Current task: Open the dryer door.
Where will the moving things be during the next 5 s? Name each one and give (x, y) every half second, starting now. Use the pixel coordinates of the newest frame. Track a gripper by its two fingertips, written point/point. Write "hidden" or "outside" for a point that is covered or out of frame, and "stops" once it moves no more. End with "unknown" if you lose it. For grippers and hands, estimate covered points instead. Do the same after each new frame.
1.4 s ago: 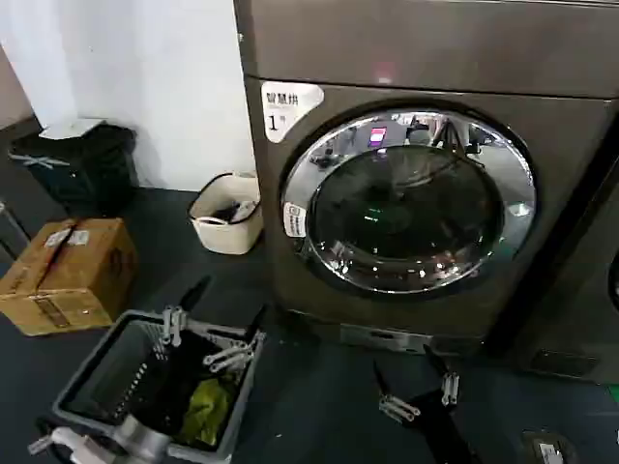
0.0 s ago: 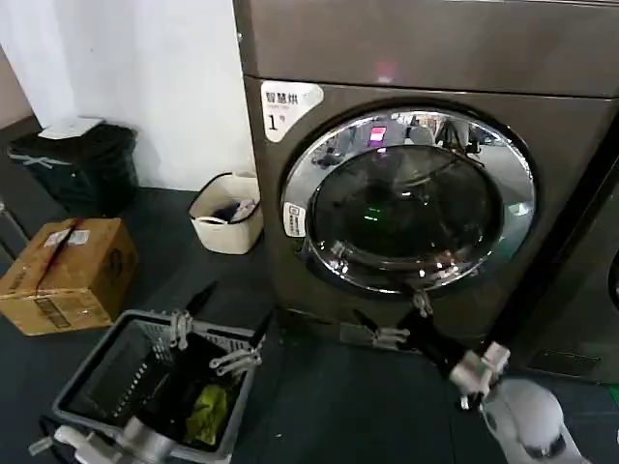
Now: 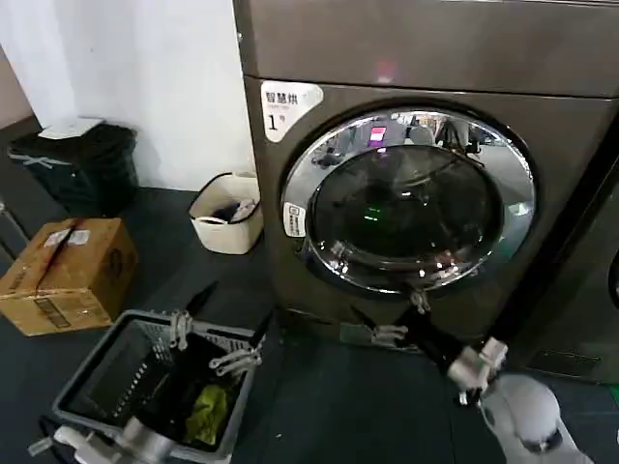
round glass dryer door: (408, 201) (408, 201) (408, 201) (408, 202) (408, 204) (408, 210) (406, 217) (406, 225) (408, 234) (412, 243) (417, 248)
robot's left gripper: (220, 283)/(265, 305) (216, 283)/(262, 305) (217, 283)/(262, 304) (217, 285)/(262, 306) (216, 287)/(260, 307) (205, 283)/(249, 302) (195, 285)/(238, 304) (167, 277)/(208, 291) (164, 266)/(203, 281) (181, 255)/(215, 272) (201, 251)/(232, 268)
robot's right gripper: (341, 278)/(366, 256) (319, 255)/(343, 235) (299, 246)/(322, 224) (285, 246)/(306, 224) (279, 260)/(298, 234) (278, 279)/(294, 250) (281, 298)/(295, 264) (285, 320)/(294, 281) (303, 353)/(302, 308) (323, 380)/(316, 332) (342, 386)/(334, 336)

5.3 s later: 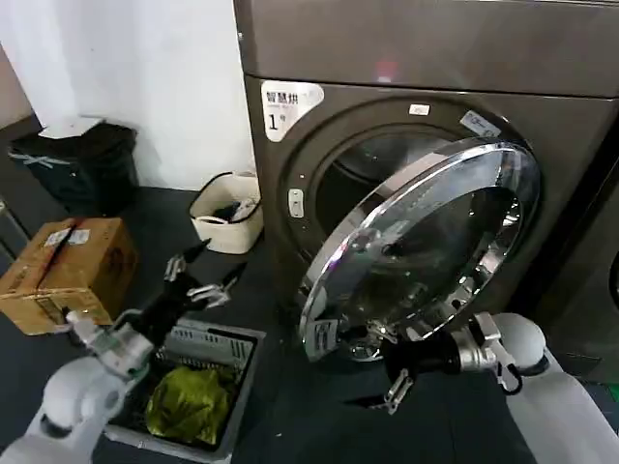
round glass dryer door: (419, 250) (421, 256) (422, 259) (422, 259) (440, 279) (463, 304) (492, 317) (522, 327) (550, 332) (570, 333) (589, 332)
robot's left gripper: (212, 237)/(241, 254) (250, 229)/(275, 247) (284, 228)/(307, 251) (318, 241)/(340, 268) (353, 261)/(373, 294) (382, 278)/(401, 317) (413, 292)/(432, 334) (448, 306)/(468, 351) (478, 315)/(499, 360) (508, 312)/(532, 357) (540, 312)/(568, 357)
robot's right gripper: (348, 393)/(339, 341) (359, 407)/(351, 352) (386, 406)/(383, 353) (433, 388)/(439, 340) (513, 371)/(532, 329) outside outside outside outside stops

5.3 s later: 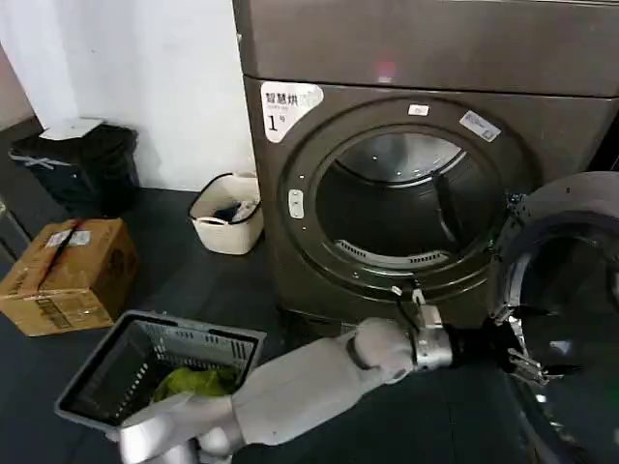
round glass dryer door: (600, 332) (613, 329) (616, 327) stops
robot's left gripper: (559, 316)/(588, 362) (574, 311)/(607, 354) (540, 302)/(568, 340) (525, 297)/(553, 332) (549, 296)/(578, 336) (566, 287)/(599, 328) (564, 278)/(598, 322) (503, 266)/(532, 306) (443, 292)/(461, 339) (361, 324)/(368, 371) (287, 321)/(290, 364)

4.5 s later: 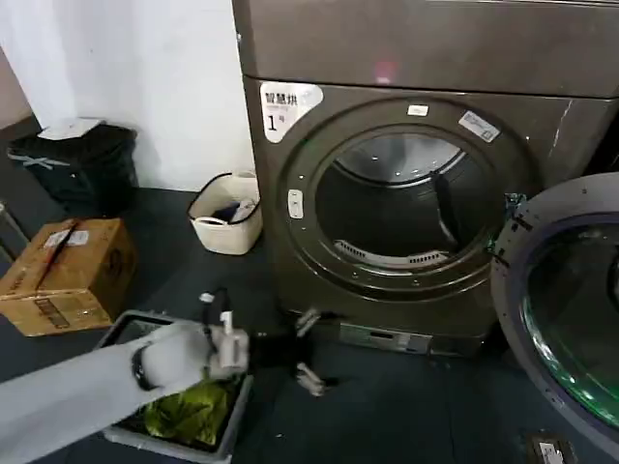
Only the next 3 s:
robot's left gripper: (361, 324)/(368, 371) (287, 321)/(290, 364) (227, 322)/(229, 362) (186, 341)/(186, 380) (148, 355)/(146, 394) (122, 353)/(118, 393) (120, 354)/(117, 393)

